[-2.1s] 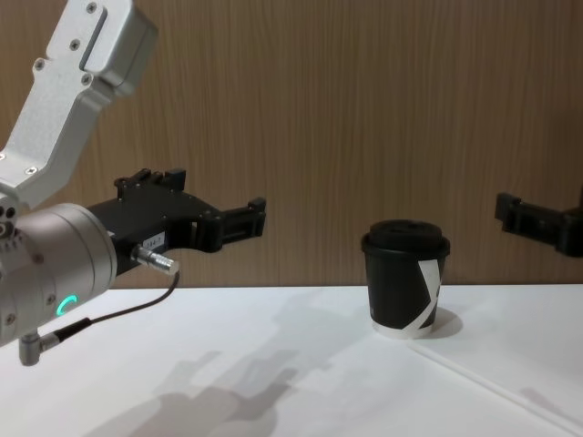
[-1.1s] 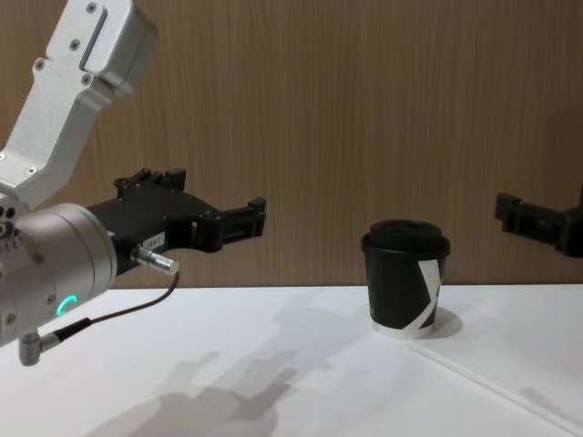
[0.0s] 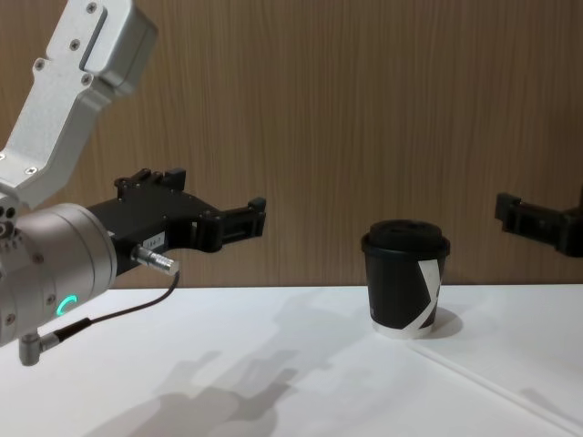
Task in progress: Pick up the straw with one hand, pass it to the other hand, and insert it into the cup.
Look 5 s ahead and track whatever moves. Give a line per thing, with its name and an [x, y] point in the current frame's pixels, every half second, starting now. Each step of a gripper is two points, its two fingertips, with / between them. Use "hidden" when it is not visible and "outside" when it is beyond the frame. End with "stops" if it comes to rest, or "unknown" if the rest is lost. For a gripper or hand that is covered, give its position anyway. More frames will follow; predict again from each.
right gripper: [502, 206]/[581, 194] [502, 206]/[581, 194] [502, 206]/[581, 194] [501, 206]/[581, 193] [504, 222]/[577, 200] [511, 259]/[577, 227] [521, 303]/[581, 263] [524, 347]/[581, 302] [524, 386]/[579, 338] [523, 407]/[578, 360] [522, 417]/[578, 374]

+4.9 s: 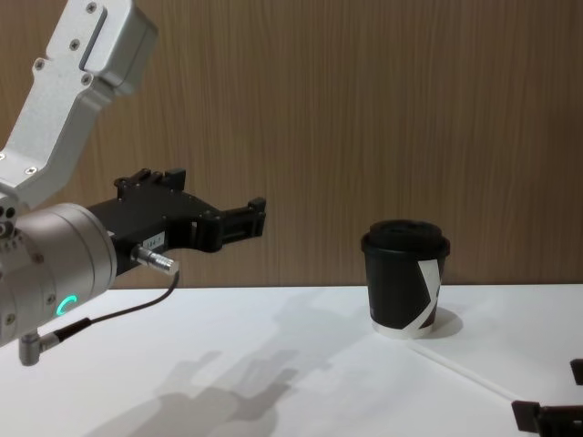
white straw: [499, 390] [499, 390] [499, 390] [499, 390] [499, 390] [499, 390] [497, 394] [493, 399] [489, 403] [486, 385] [487, 309]
right gripper: [522, 416]/[578, 372] [522, 422]/[578, 381] [520, 424]/[576, 384] [516, 431]/[572, 393] [514, 432]/[570, 396] [515, 432]/[565, 400] [528, 425]/[553, 408] [536, 420]/[550, 411] [544, 416]/[548, 412] [541, 399]/[546, 395] [541, 325]/[546, 321]

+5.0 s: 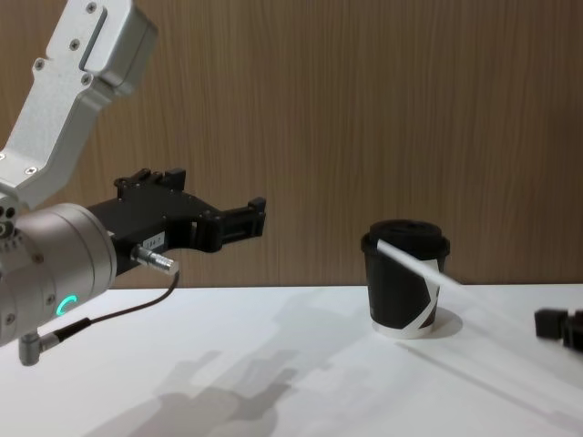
white straw: [487, 309] [496, 223] [475, 154] [443, 108] [432, 96] [422, 83] stops
left gripper: [260, 209]/[178, 179] [260, 209]/[178, 179] [260, 209]/[178, 179] [260, 209]/[178, 179] [262, 208]/[181, 179] [265, 208]/[184, 178] [304, 178]/[225, 164] [343, 149]/[266, 150] [365, 75]/[304, 96] [382, 37]/[321, 60] [388, 65]/[332, 78]
right gripper: [541, 325]/[546, 321] [552, 247]/[557, 244] [521, 176]/[526, 173] [485, 134]/[489, 132] [475, 123]/[480, 122] [465, 112]/[470, 111] stops

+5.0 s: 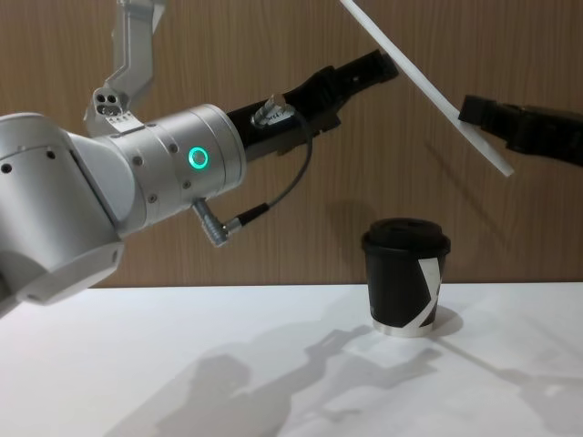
white straw: [421, 80] [421, 80] [421, 80] [421, 80] [421, 80] [421, 80] [412, 91] [418, 94] [418, 94] [410, 95] [416, 91]
left gripper: [388, 65]/[332, 78] [407, 51]/[348, 65] [425, 36]/[365, 52] [431, 39]/[370, 54] [431, 44]/[378, 57] [424, 52]/[390, 60] [412, 63]/[403, 65] [407, 66]/[403, 67] [407, 66]/[403, 67] [397, 60]/[393, 62] [400, 45]/[395, 48]
right gripper: [464, 109]/[468, 108] [464, 109]/[468, 108] [464, 109]/[468, 108] [464, 109]/[468, 108] [464, 109]/[468, 108] [464, 109]/[468, 108] [464, 109]/[479, 109] [464, 109]/[504, 113] [464, 109]/[515, 115] stops

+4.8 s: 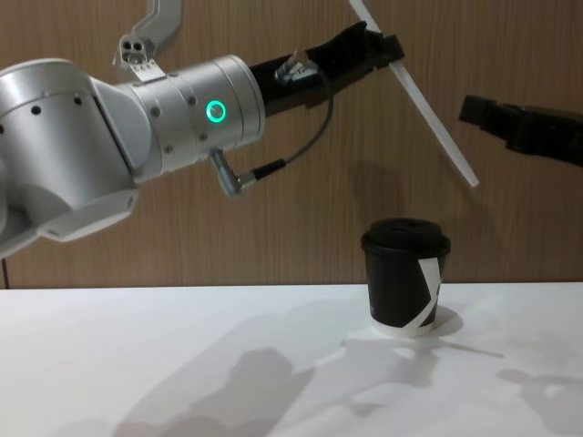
white straw: [414, 92] [419, 90] [416, 89] [403, 89] [400, 90] [401, 98] [400, 101] [399, 104] [399, 108] [400, 111] [400, 113]
left gripper: [396, 47]/[392, 50] [405, 41]/[400, 44] [407, 39]/[402, 42] [400, 43]/[395, 45] [400, 49]/[395, 50] [404, 63]/[399, 63] [403, 69]/[398, 69] [402, 75]/[398, 75] [403, 81]/[398, 81] [404, 86]/[399, 86] [404, 89]/[400, 89]

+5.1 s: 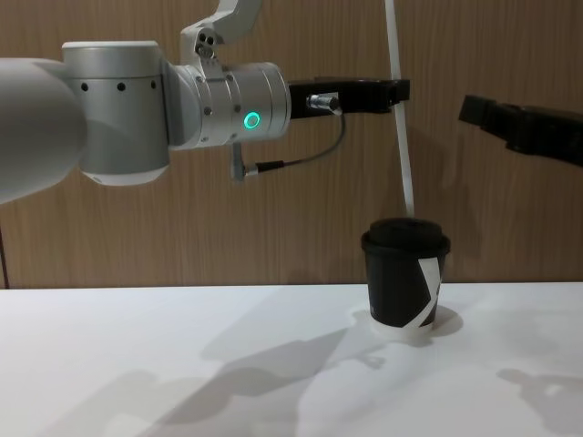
white straw: [400, 114] [399, 114] [402, 117] [408, 157] [414, 197] [419, 229] stops
left gripper: [404, 90]/[400, 89] [404, 90]/[399, 89] [406, 95]/[401, 94] [416, 98]/[398, 95] [426, 101]/[396, 97] [436, 103]/[391, 99] [443, 105]/[384, 100] [443, 111]/[379, 103] [436, 118]/[369, 109] [433, 115]/[363, 105] [433, 111]/[362, 101]
right gripper: [464, 109]/[515, 115] [464, 109]/[515, 115] [464, 109]/[515, 115] [464, 109]/[515, 115] [464, 109]/[515, 115] [464, 109]/[515, 115] [464, 106]/[515, 112] [468, 73]/[520, 82] [470, 13]/[525, 19] [451, 0]/[510, 0] [451, 0]/[510, 0]

